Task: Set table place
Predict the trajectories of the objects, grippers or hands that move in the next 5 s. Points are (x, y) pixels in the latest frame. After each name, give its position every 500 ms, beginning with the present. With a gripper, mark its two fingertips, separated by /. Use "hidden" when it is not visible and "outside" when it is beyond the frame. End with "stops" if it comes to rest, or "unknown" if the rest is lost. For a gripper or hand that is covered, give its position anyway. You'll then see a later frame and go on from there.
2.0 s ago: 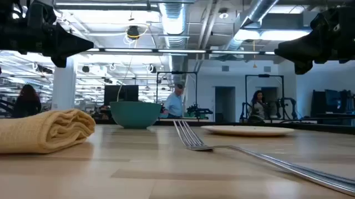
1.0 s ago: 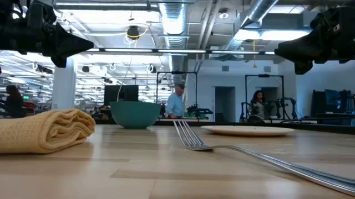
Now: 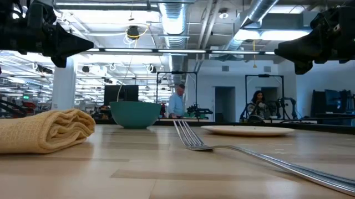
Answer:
robot's left gripper: (93, 47)/(93, 47) (93, 47)/(93, 47) (93, 47)/(93, 47) (93, 46)/(93, 46) (93, 46)/(93, 46) (93, 46)/(93, 46) (92, 31)/(92, 31) (94, 35)/(94, 35) (93, 42)/(93, 42) (92, 48)/(92, 48) (92, 51)/(92, 51)
robot's right gripper: (279, 46)/(275, 52) (279, 46)/(275, 52) (279, 46)/(275, 52) (279, 41)/(275, 50) (271, 63)/(271, 78) (266, 42)/(265, 60) (266, 30)/(264, 48) (263, 67)/(270, 81) (268, 102)/(282, 111) (265, 119)/(280, 127) (262, 126)/(278, 133)

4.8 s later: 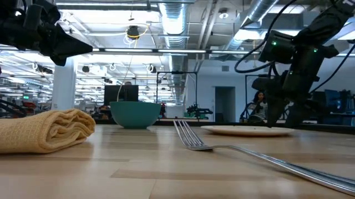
white speckled plate: (247, 130) (244, 131) (234, 129) (208, 121) (194, 107) (190, 114) (183, 120) (175, 126) (173, 129) stops
robot's left gripper: (92, 50)/(92, 49) (92, 53)/(92, 53) (92, 53)/(92, 53) (91, 56)/(91, 56) (91, 57)/(91, 57) (91, 57)/(91, 57) (91, 56)/(91, 56) (91, 58)/(91, 58) (91, 58)/(91, 58) (90, 62)/(90, 62) (90, 63)/(90, 63)
robot's right gripper: (267, 129)/(283, 135) (262, 128)/(276, 134) (263, 131)/(266, 132) (231, 103)/(231, 104) (225, 95)/(226, 97) (223, 93)/(224, 95) (210, 107)/(211, 108) (209, 115)/(213, 119) (216, 122)/(220, 126) (206, 102)/(210, 105) (206, 93)/(213, 99)

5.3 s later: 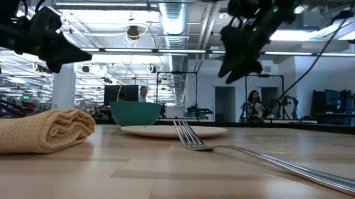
teal bowl: (135, 114) (135, 114) (135, 114) (135, 114) (135, 114) (135, 114) (137, 110) (152, 76) (161, 76) (167, 87) (172, 97)
robot's left gripper: (92, 57)/(92, 57) (92, 57)/(92, 57) (97, 67)/(98, 64) (101, 73)/(107, 68) (115, 92)/(120, 91) (124, 113)/(130, 112) (126, 115)/(126, 115) (144, 90)/(144, 90) (167, 72)/(167, 72) (173, 97)/(173, 97) (171, 103)/(171, 103)
robot's right gripper: (220, 75)/(228, 82) (261, 56)/(268, 61) (262, 58)/(269, 64) (257, 62)/(264, 69) (257, 61)/(264, 69) (258, 62)/(265, 70) (258, 62)/(265, 70) (257, 69)/(265, 75) (254, 72)/(261, 78) (254, 72)/(261, 78) (255, 69)/(262, 76)

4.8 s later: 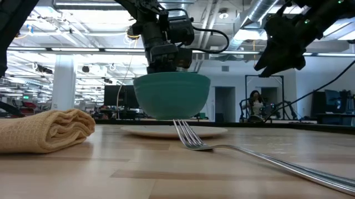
teal bowl: (172, 95) (173, 100) (175, 105) (175, 108) (170, 109) (167, 111) stops
robot's left gripper: (171, 102)/(171, 102) (170, 115)/(170, 115) (171, 115)/(171, 115) (165, 116)/(165, 116) (168, 108)/(168, 107) (165, 108)/(165, 107) (168, 85)/(168, 81) (162, 35)/(163, 30) (139, 38)/(138, 32) (129, 58)/(127, 54) (126, 55)/(122, 50)
robot's right gripper: (255, 69)/(261, 76) (255, 69)/(262, 76) (256, 70)/(263, 77) (256, 70)/(263, 77) (256, 70)/(263, 77) (256, 70)/(263, 76) (256, 70)/(263, 77) (258, 70)/(264, 77) (241, 48)/(246, 60) (231, 49)/(241, 62) (208, 23)/(227, 46)

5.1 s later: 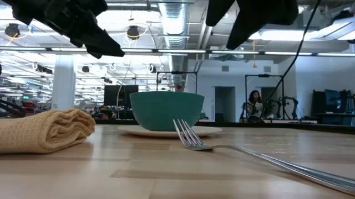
silver fork: (266, 158) (266, 158) (266, 158) (266, 158) (267, 157) (268, 154) (269, 151) (275, 131) (275, 96) (261, 66) (257, 92)
robot's left gripper: (125, 53)/(120, 48) (121, 50)/(115, 43) (121, 53)/(116, 48) (121, 54)/(115, 49) (120, 55)/(114, 51) (119, 57)/(114, 52) (118, 58)/(113, 54) (117, 60)/(111, 56) (115, 63)/(109, 60) (118, 58)/(112, 54) (113, 64)/(106, 61)
robot's right gripper: (211, 25)/(231, 49) (223, 20)/(246, 50) (207, 81)/(234, 97) (219, 156)/(247, 154) (216, 154)/(245, 153) (233, 155)/(252, 153) (245, 153)/(248, 153) (252, 146)/(256, 146) (268, 87)/(271, 88) (247, 70)/(250, 70) (251, 103)/(254, 103)

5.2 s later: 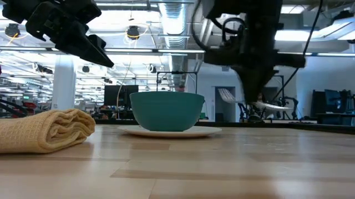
silver fork: (255, 102) (248, 116) (246, 127) (247, 132) stops
robot's left gripper: (113, 65)/(106, 62) (111, 64)/(104, 61) (109, 67)/(101, 63) (107, 68)/(99, 65) (107, 68)/(99, 65) (106, 69)/(99, 66) (106, 69)/(99, 65) (107, 69)/(99, 65) (108, 67)/(101, 63) stops
robot's right gripper: (247, 104)/(249, 104) (245, 117)/(248, 117) (240, 135)/(243, 136) (239, 136)/(245, 137) (239, 136)/(246, 137) (235, 136)/(248, 138) (236, 125)/(254, 126) (259, 69)/(277, 69) outside outside outside

